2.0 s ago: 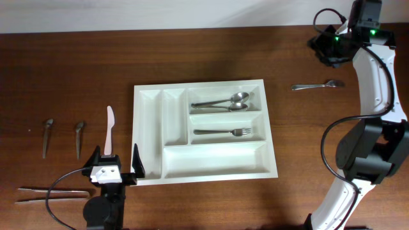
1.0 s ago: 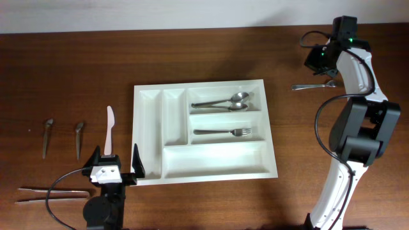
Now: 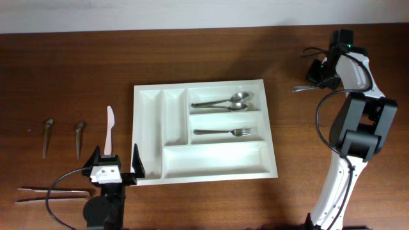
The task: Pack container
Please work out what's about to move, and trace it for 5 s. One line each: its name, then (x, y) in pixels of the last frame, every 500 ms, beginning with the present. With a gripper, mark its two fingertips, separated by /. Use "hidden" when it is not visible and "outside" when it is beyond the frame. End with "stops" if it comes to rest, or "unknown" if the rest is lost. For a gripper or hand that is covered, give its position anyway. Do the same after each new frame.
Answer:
silver fork: (318, 86) (320, 91) (327, 99) (333, 105) (336, 108) stops
robot's right gripper: (314, 83)/(314, 83) (316, 91)/(317, 91) (325, 100)/(325, 100) (325, 72)/(354, 84) (349, 72)/(382, 83) (335, 96)/(365, 107) (326, 107)/(354, 117) (327, 103)/(355, 113) (327, 101)/(354, 113) (327, 102)/(353, 115) (336, 107)/(343, 110)

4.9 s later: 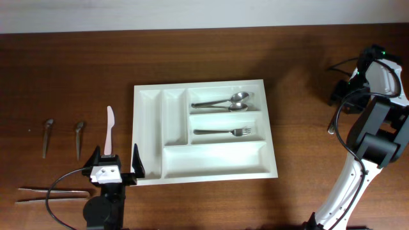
silver fork: (339, 110) (336, 102) (334, 95) (279, 81) (251, 93) (233, 114) (232, 120) (231, 125) stops
robot's right gripper: (333, 105)/(346, 112) (339, 110)/(339, 110) (332, 92)/(332, 92) (272, 71)/(272, 71) (243, 89)/(243, 90) (237, 115)/(237, 115) (233, 124)/(234, 126) (241, 111)/(249, 123) (289, 86)/(319, 100) (335, 99)/(375, 109) (342, 126)/(374, 142)

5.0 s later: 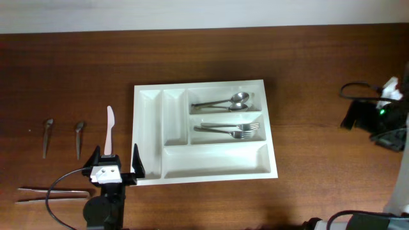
robot's left gripper: (99, 146)/(134, 144) (99, 146)/(134, 144) (99, 146)/(134, 144) (99, 146)/(134, 144) (99, 146)/(134, 144) (99, 146)/(134, 144) (99, 146)/(134, 144) (99, 146)/(134, 144) (102, 148)/(132, 142) (76, 162)/(113, 151) (73, 194)/(104, 170)
robot's right gripper: (342, 126)/(374, 142) (338, 138)/(373, 155) (331, 142)/(365, 158) (337, 137)/(371, 153) (334, 137)/(366, 152) stops

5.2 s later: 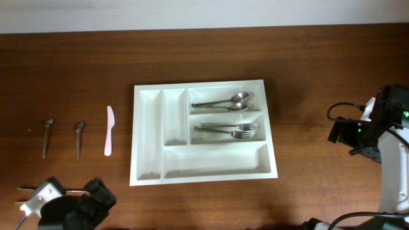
robot's left gripper: (69, 208)/(98, 179) (61, 220)/(79, 181) (50, 227)/(60, 187) (33, 204)/(52, 164) (22, 207)/(33, 164) (5, 223)/(4, 180) (21, 217)/(23, 179) (36, 219)/(39, 184) (39, 218)/(44, 185) (43, 219)/(48, 186) (45, 212)/(51, 180)

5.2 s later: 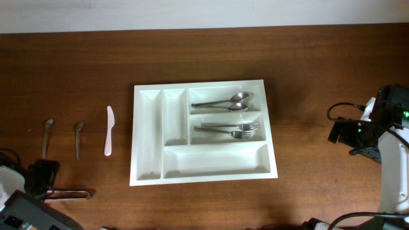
metal tongs: (54, 195) (54, 195) (54, 195) (54, 195) (54, 195) (53, 196) (53, 198) (53, 198) (49, 154) (97, 144) (157, 145)
robot's left gripper: (48, 203)/(57, 172) (49, 205)/(57, 173) (53, 209)/(61, 177) (58, 213)/(67, 182) (58, 212)/(66, 183) (58, 207)/(63, 191) (60, 204)/(61, 200) (60, 203)/(61, 201) (51, 164)/(53, 161) (117, 107)/(120, 106) (181, 122)/(185, 124)

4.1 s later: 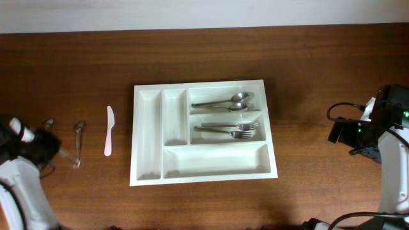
metal tongs: (49, 143) (109, 144) (169, 145) (217, 148) (220, 157) (220, 161) (218, 165) stops
robot's left gripper: (53, 144)/(55, 142) (136, 108)/(139, 108) (189, 127)/(193, 129) (214, 150)/(217, 155) (216, 155)/(218, 160) (212, 157)/(212, 160) (211, 151)/(212, 165) (213, 134)/(215, 166) (164, 97)/(194, 111) (91, 117)/(125, 109) (88, 129)/(120, 123)

